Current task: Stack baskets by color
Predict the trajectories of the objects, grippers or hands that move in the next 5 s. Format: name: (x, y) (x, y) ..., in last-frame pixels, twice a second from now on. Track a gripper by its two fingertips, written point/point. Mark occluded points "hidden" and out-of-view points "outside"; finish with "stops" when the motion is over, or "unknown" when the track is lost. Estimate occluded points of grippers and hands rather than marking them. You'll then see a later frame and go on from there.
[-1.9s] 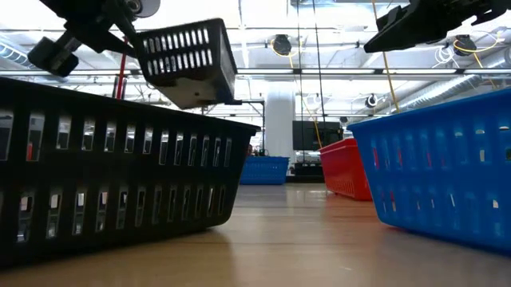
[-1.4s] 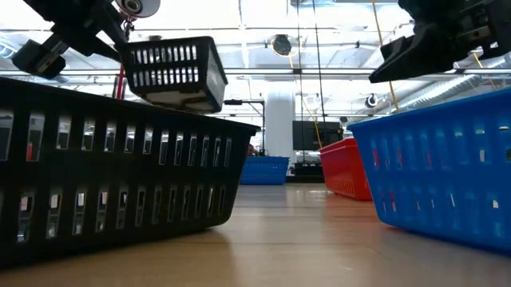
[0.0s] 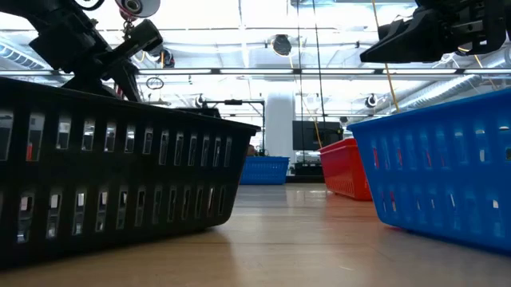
robot's left gripper: (146, 120)/(143, 122) (153, 118)/(139, 128) (155, 108)/(138, 122) (185, 43)/(180, 49) outside outside outside outside outside outside outside
robot's right gripper: (369, 55)/(365, 56) (369, 55)/(365, 56) (369, 55)/(365, 56) (370, 49)/(366, 52) outside/(404, 1) outside outside outside outside outside outside

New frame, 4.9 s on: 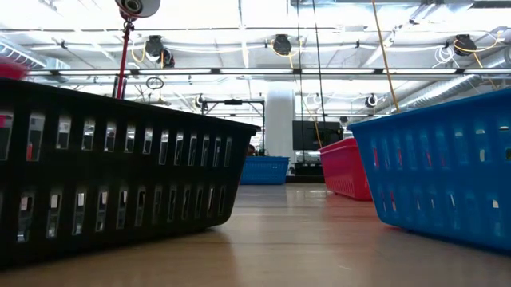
red slotted basket: (0, 89) (145, 0) (232, 2) (252, 8) (248, 2) (252, 11) (265, 11) (285, 11) (322, 11) (352, 18) (372, 28)
robot's right gripper: outside outside outside outside outside outside outside outside outside outside (390, 26)/(389, 26)

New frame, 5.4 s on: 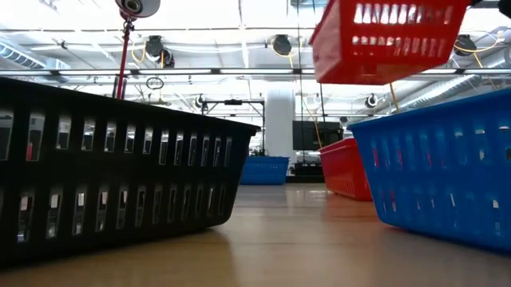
red slotted basket: (388, 37) (379, 64) (370, 92) (373, 112) (376, 132) (379, 151) (383, 158) (385, 162) (385, 162) (384, 162) (380, 162)
robot's right gripper: (428, 31)/(428, 30) (417, 40)/(417, 40) (401, 87)/(400, 87) (412, 104)/(412, 103) (422, 117)/(417, 114) (420, 114)/(410, 108) (408, 62)/(400, 63) (428, 113)/(425, 114) (420, 154)/(419, 154) (403, 155)/(403, 155) (399, 150)/(399, 150)

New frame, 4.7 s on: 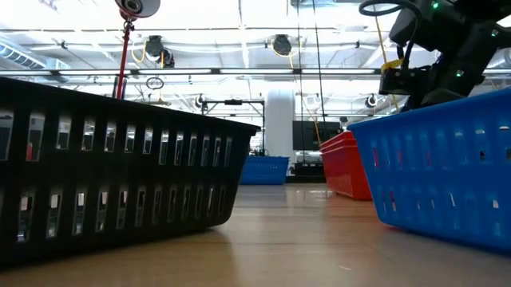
black slotted basket: (112, 171) (112, 171) (112, 171) (112, 171) (112, 171) (112, 171) (114, 173) (118, 174) (125, 171) stops
blue slotted basket: (455, 171) (455, 171) (455, 171) (455, 171) (455, 171) (455, 171) (455, 171) (455, 171) (452, 171) (424, 103) (343, 2)
robot's left gripper: outside outside outside outside (423, 66)/(408, 70) (463, 65)/(442, 82) (438, 102)/(426, 113) (434, 126)/(419, 141) (430, 130)/(415, 144) (438, 53)/(436, 53) outside
robot's right gripper: (399, 154)/(399, 154) (395, 124)/(394, 124) (379, 36)/(379, 36) (383, 19)/(383, 19) (382, 10)/(382, 11) (379, 6)/(379, 6) stops

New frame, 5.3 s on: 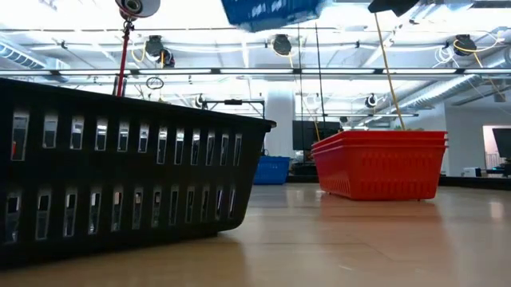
black slotted basket: (125, 171) (125, 171) (125, 171) (125, 171) (125, 171) (125, 171) (125, 171) (125, 171) (125, 171) (125, 171) (116, 162)
blue slotted basket: (273, 2) (267, 48) (262, 94) (257, 133) (255, 143) (255, 157) (254, 164) stops
robot's left gripper: outside (244, 74)/(244, 75) (242, 109)/(242, 109) (248, 131)/(248, 131) (246, 139)/(246, 140) (245, 145)/(245, 146) (242, 136)/(243, 141) (246, 92)/(246, 91) (189, 41)/(171, 34) (37, 60)/outside outside
robot's right gripper: (373, 8)/(373, 8) (363, 12)/(363, 12) (359, 16)/(359, 16) (359, 16)/(359, 16) (359, 16)/(359, 16) (359, 16)/(359, 16) (359, 16)/(359, 16) (363, 16)/(363, 17) (360, 24)/(360, 24) (379, 13)/(378, 14) (376, 9)/(375, 9)

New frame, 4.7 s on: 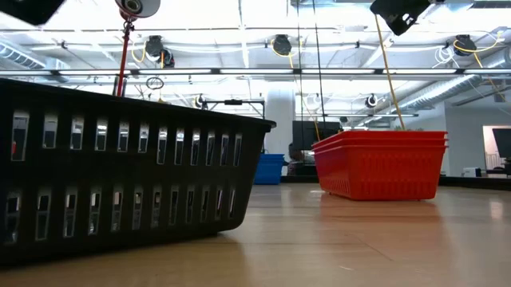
black slotted basket: (125, 171) (110, 156) (105, 136) (112, 59) (167, 47) (184, 73) (180, 99) (177, 116) (174, 131) (172, 135) (170, 141)
robot's left gripper: outside outside outside outside (156, 39)/(154, 40) (184, 60)/(183, 60) (171, 101)/(171, 101) (173, 121)/(172, 122) (172, 123)/(171, 124) (172, 127)/(170, 128) (186, 83)/(176, 79)
robot's right gripper: (376, 10)/(376, 10) (376, 9)/(375, 9) (375, 8)/(375, 9) (375, 8)/(375, 9) (376, 9)/(376, 10) (376, 9)/(376, 10) (376, 9)/(375, 9) (375, 8)/(375, 9) (375, 8)/(375, 9) (375, 8)/(375, 9) (368, 1)/(367, 2)

